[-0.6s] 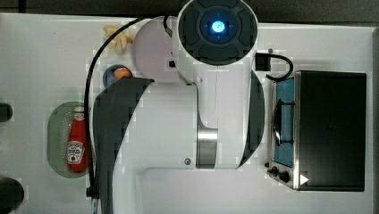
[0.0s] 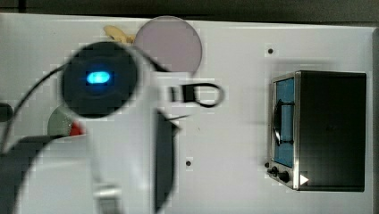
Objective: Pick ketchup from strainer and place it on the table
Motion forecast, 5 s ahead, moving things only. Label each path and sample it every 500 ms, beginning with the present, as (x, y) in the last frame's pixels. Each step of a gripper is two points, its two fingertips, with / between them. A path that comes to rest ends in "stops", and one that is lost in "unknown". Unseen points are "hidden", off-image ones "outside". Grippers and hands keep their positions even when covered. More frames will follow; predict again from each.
red ketchup bottle: (78, 140) (78, 140) (78, 140) (78, 140) (78, 140) (78, 140) (74, 141) (74, 126) (72, 105) (152, 80) hidden
gripper: (163, 126)/(130, 103) (82, 141)/(45, 133) (52, 160)/(18, 160) (77, 156)/(47, 156) (83, 159)/(56, 156) (90, 156)/(67, 153) (80, 155)/(62, 154) (74, 154)/(54, 152) (75, 128)/(51, 123) (176, 98)/(156, 91) (223, 121)/(206, 111)

